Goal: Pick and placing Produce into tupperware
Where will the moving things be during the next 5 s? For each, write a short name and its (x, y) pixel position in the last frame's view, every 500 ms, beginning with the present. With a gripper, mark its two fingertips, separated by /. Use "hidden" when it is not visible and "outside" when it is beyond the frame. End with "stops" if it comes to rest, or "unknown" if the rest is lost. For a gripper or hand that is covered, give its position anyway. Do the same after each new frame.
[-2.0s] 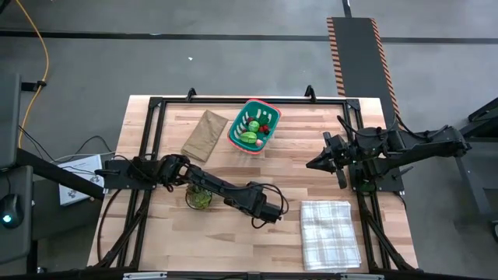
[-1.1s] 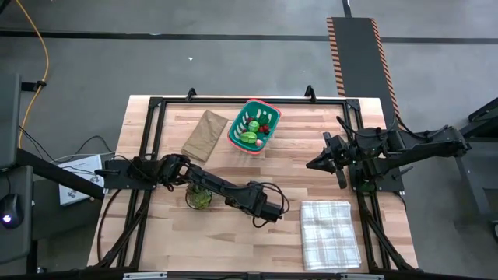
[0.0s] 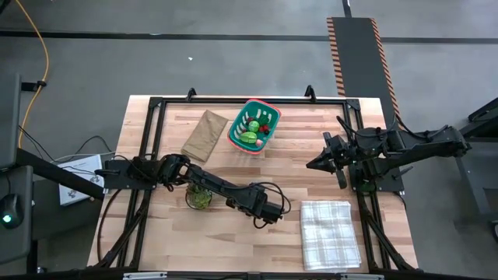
robot's left gripper: (251, 208)/(256, 210) (251, 207)/(256, 210) (251, 206)/(256, 209) (250, 208)/(255, 210) (250, 210)/(255, 213) (250, 210)/(255, 213) (251, 211)/(253, 212) (251, 211)/(253, 212) (253, 210)/(255, 211) (257, 208)/(259, 209) (264, 197)/(266, 198)
robot's right gripper: (306, 166)/(306, 166) (306, 166)/(306, 166) (306, 166)/(306, 166) (306, 166)/(306, 166) (306, 166)/(306, 166) (306, 166)/(306, 166) (306, 166)/(306, 166) (306, 166)/(306, 166) (306, 166)/(306, 166) (308, 156)/(308, 156) (322, 140)/(322, 140)

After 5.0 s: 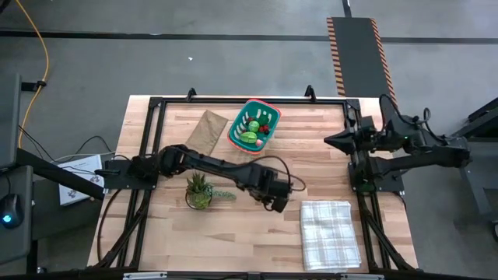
robot's left gripper: (264, 197)/(266, 198) (262, 175)/(264, 176) (257, 164)/(258, 165) (250, 143)/(252, 144) (245, 129)/(246, 130) (244, 125)/(245, 127) (243, 122)/(244, 123) (242, 116)/(243, 117) (245, 122)/(246, 123) (246, 127)/(247, 128) (246, 127)/(247, 129)
robot's right gripper: (322, 140)/(322, 140) (325, 154)/(325, 154) (338, 155)/(338, 155) (332, 157)/(332, 157) (324, 155)/(324, 155) (322, 155)/(322, 155) (321, 152)/(321, 152) stops

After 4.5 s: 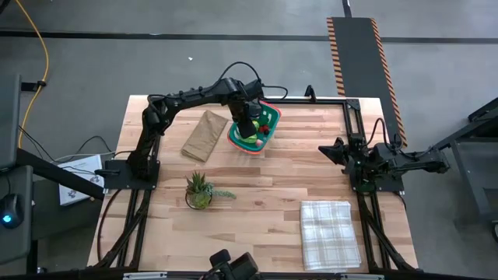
robot's right gripper: (318, 148)/(318, 148) (321, 149)/(321, 149) (322, 149)/(322, 149) (318, 157)/(318, 157) (315, 166)/(315, 166) (314, 170)/(314, 170) stops

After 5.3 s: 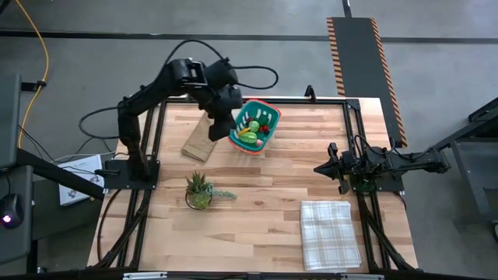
robot's left gripper: (236, 128)/(236, 128) (209, 108)/(209, 108) (208, 121)/(208, 121) (210, 133)/(210, 133) (209, 143)/(209, 143) (203, 145)/(203, 145) (199, 148)/(199, 148) stops

